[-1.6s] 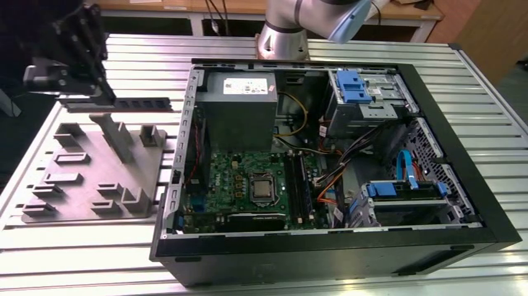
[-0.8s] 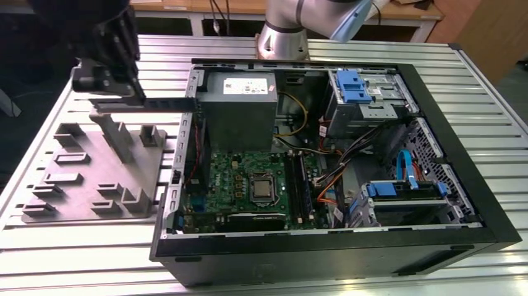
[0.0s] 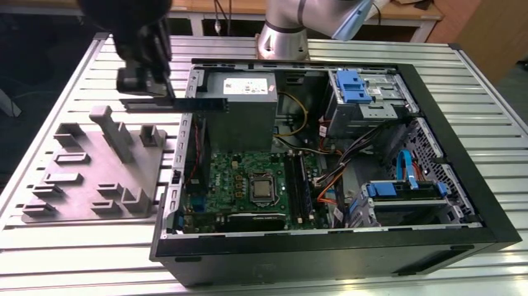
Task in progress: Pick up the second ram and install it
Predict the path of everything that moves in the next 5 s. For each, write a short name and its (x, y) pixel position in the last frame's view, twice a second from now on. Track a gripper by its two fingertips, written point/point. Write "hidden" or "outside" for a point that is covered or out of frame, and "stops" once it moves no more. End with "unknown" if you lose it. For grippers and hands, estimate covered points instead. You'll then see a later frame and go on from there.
RAM stick: (174, 105) (192, 105) (210, 105) (228, 105) (245, 106) (262, 106) (280, 107) (283, 111) (286, 116) (289, 120) (289, 124)
gripper: (167, 103)/(167, 103) (185, 103)/(185, 103) (203, 103)/(203, 103) (221, 103)/(221, 103) (239, 104)/(239, 104) (256, 104)/(256, 104) (273, 105)/(273, 105) (282, 109)/(282, 109) (283, 113)/(283, 113) (283, 118)/(283, 118) (283, 122)/(283, 122)

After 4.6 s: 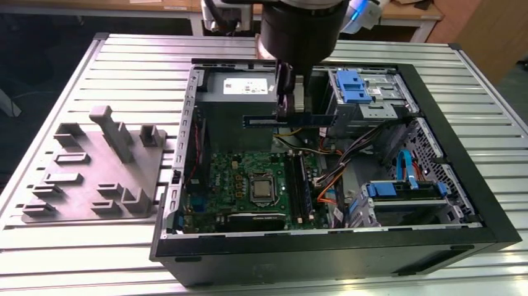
RAM stick: (290, 121) (289, 125) (288, 129) (288, 133) (287, 137) (287, 139) (286, 141) (286, 143) stops
gripper: (283, 119)/(283, 119) (282, 123)/(282, 123) (282, 127)/(282, 127) (281, 131)/(281, 131) (281, 135)/(281, 135) (280, 139)/(280, 139) (280, 143)/(280, 143) stops

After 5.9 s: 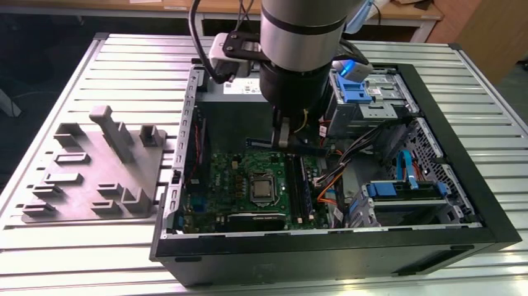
RAM stick: (287, 147) (288, 148) (288, 150) (289, 150) (290, 152) (291, 154) (291, 155) (291, 156) (292, 158) stops
gripper: (282, 145)/(282, 145) (282, 146)/(282, 146) (283, 147)/(283, 147) (284, 148)/(284, 148) (285, 149)/(285, 149) (286, 150)/(286, 150) (286, 151)/(286, 151) (287, 152)/(287, 152) stops

